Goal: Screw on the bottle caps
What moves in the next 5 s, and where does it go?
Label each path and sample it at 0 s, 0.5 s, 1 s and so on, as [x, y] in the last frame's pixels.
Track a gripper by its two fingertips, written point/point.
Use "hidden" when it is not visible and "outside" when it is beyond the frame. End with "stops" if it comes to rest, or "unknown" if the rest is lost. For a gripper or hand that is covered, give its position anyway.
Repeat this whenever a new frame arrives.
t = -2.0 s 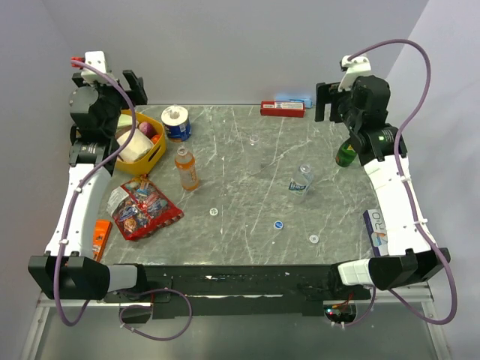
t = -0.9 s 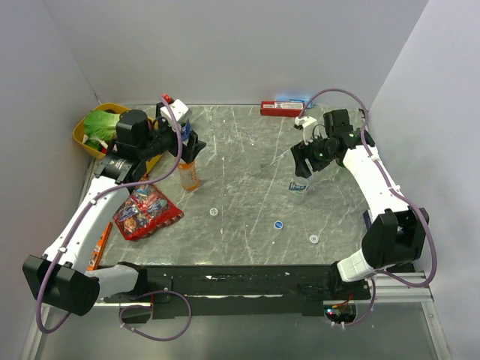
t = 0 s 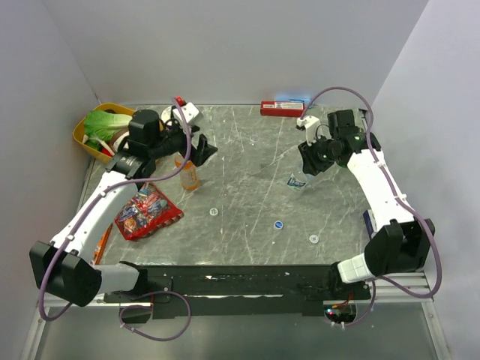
clear bottle with blue-green label: [299, 179] [282, 174] [267, 154] [281, 171] [298, 181] [286, 151] [276, 132] [273, 130] [269, 130] [272, 129] [281, 125]
robot's left gripper: [200, 129]/[217, 149] [233, 144]/[242, 165] [249, 146]/[252, 172] [254, 150]/[255, 176] [237, 147]/[243, 174] [231, 144]/[241, 170] [216, 144]/[230, 169] [202, 149]/[218, 172] [200, 155]/[216, 177] [201, 153]/[217, 174] [201, 152]/[217, 173]
robot's right gripper: [305, 171]/[311, 166] [294, 173]/[296, 163] [279, 150]/[281, 141] [270, 145]/[270, 145] [286, 178]/[293, 166] [310, 166]/[319, 145] [295, 128]/[313, 121] [260, 120]/[278, 125] [258, 118]/[275, 127] [258, 125]/[274, 136] [271, 130]/[287, 142]

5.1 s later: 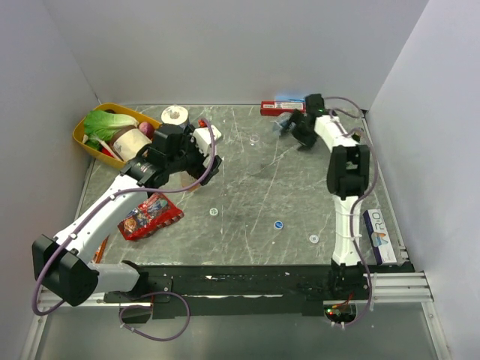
clear bottle with blue-green label: [283, 124] [290, 134] [275, 119] [266, 121] [265, 129] [265, 127] [263, 129] [264, 130] [267, 133] [281, 99] [268, 122]
robot's left gripper: [201, 150]/[218, 171] [197, 155]/[215, 174] [197, 156]/[214, 175] [196, 156]/[214, 175] [192, 157]/[210, 176] [192, 158]/[210, 177] [192, 159]/[210, 178] [192, 159]/[210, 178] [194, 158]/[211, 178] [211, 125]/[225, 150] [235, 97]/[242, 130]
robot's right gripper: [282, 137]/[298, 149] [277, 121]/[294, 132] [276, 135]/[294, 145] [276, 126]/[295, 125] [271, 121]/[279, 102] [267, 134]/[273, 116] [269, 138]/[273, 120] [272, 139]/[273, 123] [276, 140]/[277, 124] [300, 112]/[305, 92] [287, 136]/[286, 113]

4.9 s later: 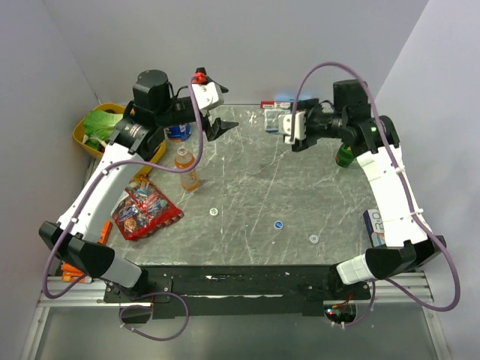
clear bottle with blue-green label: [271, 120] [259, 127] [259, 133] [255, 104] [255, 100] [246, 102] stops
clear unlabelled bottle: [253, 151] [253, 151] [253, 151] [253, 151] [253, 151] [253, 151] [253, 151] [253, 151] [252, 151] [246, 148] [242, 146]
robot's left gripper: [229, 92]/[239, 124] [248, 118]/[252, 149] [247, 127]/[253, 156] [241, 121]/[252, 150] [213, 114]/[234, 137] [202, 128]/[224, 148] [195, 131]/[218, 149] [197, 131]/[219, 150] [204, 136]/[224, 156] [223, 152]/[236, 174] [232, 148]/[243, 169]
robot's right gripper: [290, 133]/[290, 109] [278, 139]/[274, 116] [276, 144]/[270, 123] [275, 134]/[275, 134] [291, 133]/[300, 111] [258, 143]/[271, 129] [246, 138]/[256, 128] [247, 138]/[255, 129] [248, 142]/[252, 136] [246, 134]/[249, 127] [244, 127]/[246, 121]

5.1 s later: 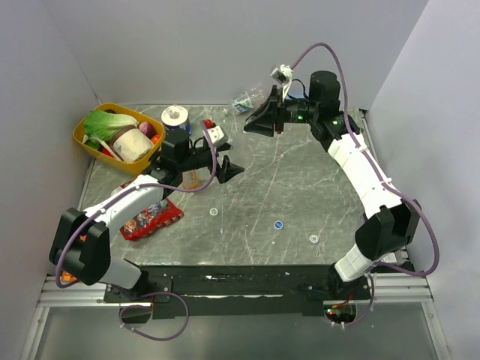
clear unlabelled bottle: [241, 146] [240, 146] [238, 147] [234, 152] [225, 161] [221, 164] [220, 164] [220, 164] [220, 164] [221, 174] [223, 185]
robot's left gripper: [233, 148]/[244, 169] [244, 151]/[250, 172] [248, 156]/[251, 172] [233, 161]/[237, 176] [221, 169]/[226, 184] [214, 168]/[221, 183] [213, 168]/[220, 183] [213, 168]/[220, 183] [213, 169]/[220, 183] [213, 169]/[219, 184] [218, 185]/[219, 201]
robot's right gripper: [244, 127]/[246, 121] [242, 125]/[243, 120] [241, 125]/[243, 119] [276, 128]/[283, 110] [290, 236]/[282, 222] [284, 228]/[274, 218] [281, 229]/[272, 220] [282, 228]/[273, 221] [281, 230]/[274, 223] [281, 228]/[276, 222] [267, 179]/[264, 170]

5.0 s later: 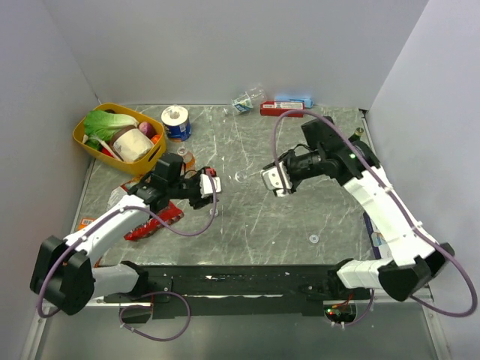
blue bottle cap: hidden [254, 184] [246, 183] [241, 178] [236, 165] [229, 157] [231, 157] [245, 165] [250, 172] [250, 175] [249, 179]
robot's left gripper: [217, 184]/[219, 200] [226, 186]/[226, 202] [226, 187]/[226, 203] [225, 184]/[227, 200] [219, 178]/[226, 192] [216, 177]/[225, 188] [219, 173]/[229, 185] [226, 182]/[232, 195] [232, 189]/[232, 204] stops
robot's right gripper: [267, 179]/[264, 170] [258, 189]/[253, 181] [251, 187]/[246, 179] [247, 182]/[243, 174] [237, 169]/[237, 161] [232, 160]/[234, 154] [234, 168]/[241, 154] [263, 174]/[264, 149] [266, 189]/[253, 168] [258, 187]/[245, 173] [255, 185]/[247, 176]

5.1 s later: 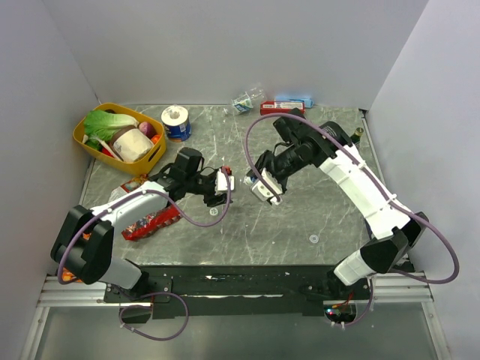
clear unlabelled bottle: [230, 186] [227, 174] [227, 165] [230, 167] [233, 179] [232, 187] [233, 188] [232, 188] [230, 185] [228, 177] [230, 164]
blue bottle cap: [249, 180] hidden [237, 148] [242, 151] [253, 169] [253, 183] [253, 185] [253, 185] [250, 180] [246, 165] [245, 148]
robot's left gripper: [233, 186]/[233, 202] [226, 171]/[233, 184] [215, 171]/[225, 181] [220, 167]/[230, 177] [237, 177]/[235, 192] [230, 195]/[225, 208] [231, 196]/[225, 209] [231, 195]/[226, 209] [230, 191]/[226, 205] [219, 177]/[225, 191] [211, 162]/[221, 173]
robot's right gripper: [254, 183]/[248, 177] [243, 165]/[240, 156] [238, 156]/[241, 150] [245, 153]/[257, 136] [273, 193]/[266, 169] [264, 187]/[254, 171] [261, 195]/[249, 182] [256, 192]/[247, 181] [256, 189]/[249, 181] [245, 166]/[245, 157] [244, 146]/[248, 143]

